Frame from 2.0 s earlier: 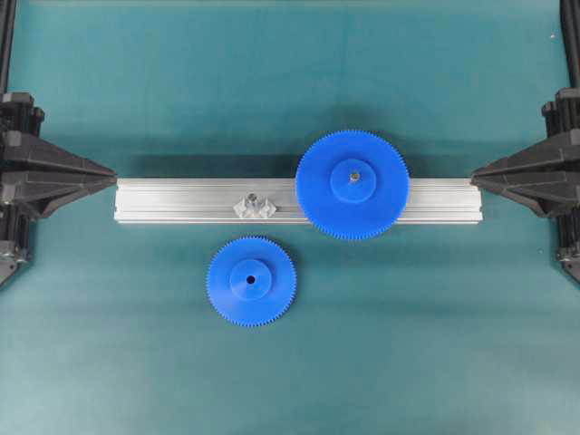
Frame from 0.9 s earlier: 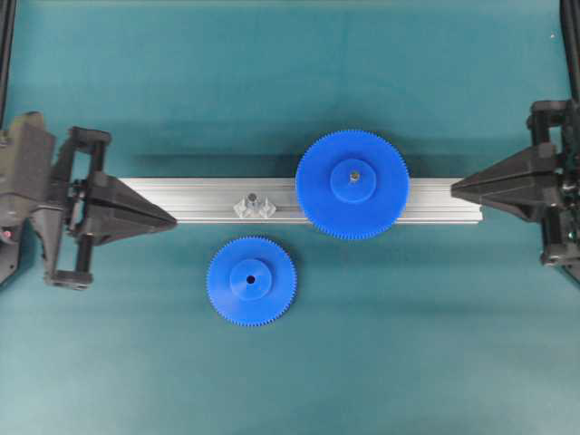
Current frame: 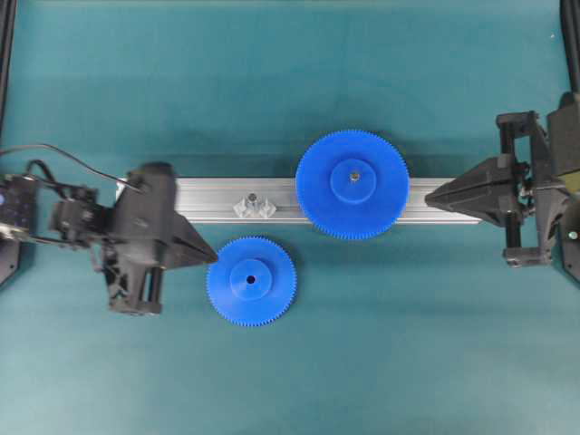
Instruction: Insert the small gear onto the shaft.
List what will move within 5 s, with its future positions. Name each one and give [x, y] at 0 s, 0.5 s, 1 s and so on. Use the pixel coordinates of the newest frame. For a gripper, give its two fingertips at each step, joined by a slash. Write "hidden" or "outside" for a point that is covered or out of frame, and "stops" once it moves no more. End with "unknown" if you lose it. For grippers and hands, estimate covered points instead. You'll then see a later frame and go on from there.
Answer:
robot's left gripper: [217, 258]/[216, 261] [233, 270]/[233, 273] [249, 277]/[249, 279] [258, 279]/[257, 282] [256, 279]/[255, 281] [257, 272]/[255, 289] [260, 246]/[256, 304] [261, 247]/[258, 305] [262, 249]/[259, 306] stops
robot's right gripper: [435, 194]/[435, 192] [428, 200]/[428, 198] [426, 201]/[426, 199] stops

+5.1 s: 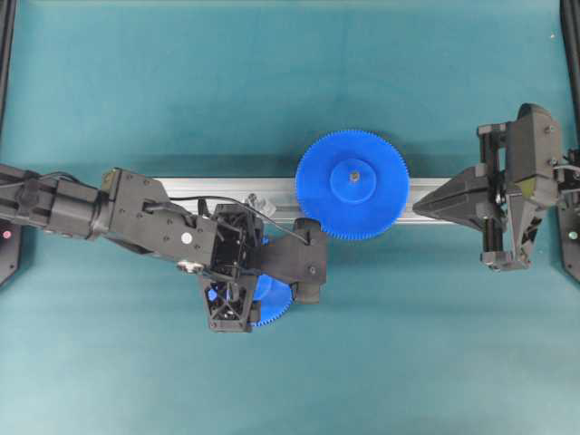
small blue gear: [251, 281] [251, 281] [251, 281] [252, 280] [253, 280] [254, 281] [248, 263] [252, 226] [253, 206] [255, 196] [255, 197]
robot's left gripper: [259, 252]/[256, 309] [259, 252]/[256, 309] [261, 252]/[258, 309] [263, 253]/[260, 309] [260, 259]/[257, 302] [268, 258]/[263, 302] [262, 238]/[256, 285] [266, 193]/[259, 242] [265, 172]/[259, 221] [267, 166]/[263, 213] [264, 173]/[261, 218]

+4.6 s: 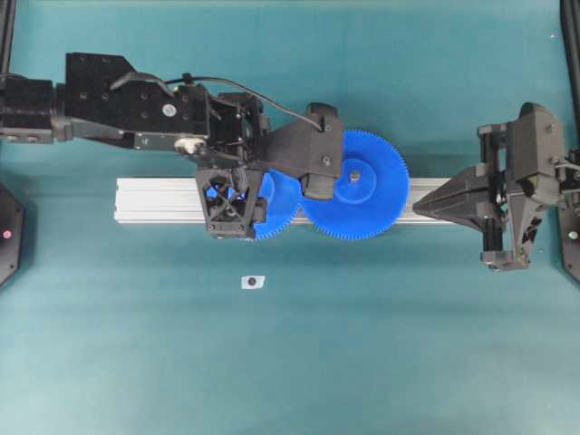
small blue gear: [256, 194] [255, 197] [255, 199] [255, 199] [255, 199] [254, 204] stops
robot's left gripper: [267, 167]/[263, 213] [265, 173]/[262, 219] [266, 176]/[262, 221] [261, 175]/[258, 220] [260, 176]/[258, 220] [248, 175]/[245, 231] [249, 176]/[246, 229] [256, 166]/[254, 221] [252, 146]/[249, 207] [249, 149]/[248, 211] [250, 153]/[249, 215]

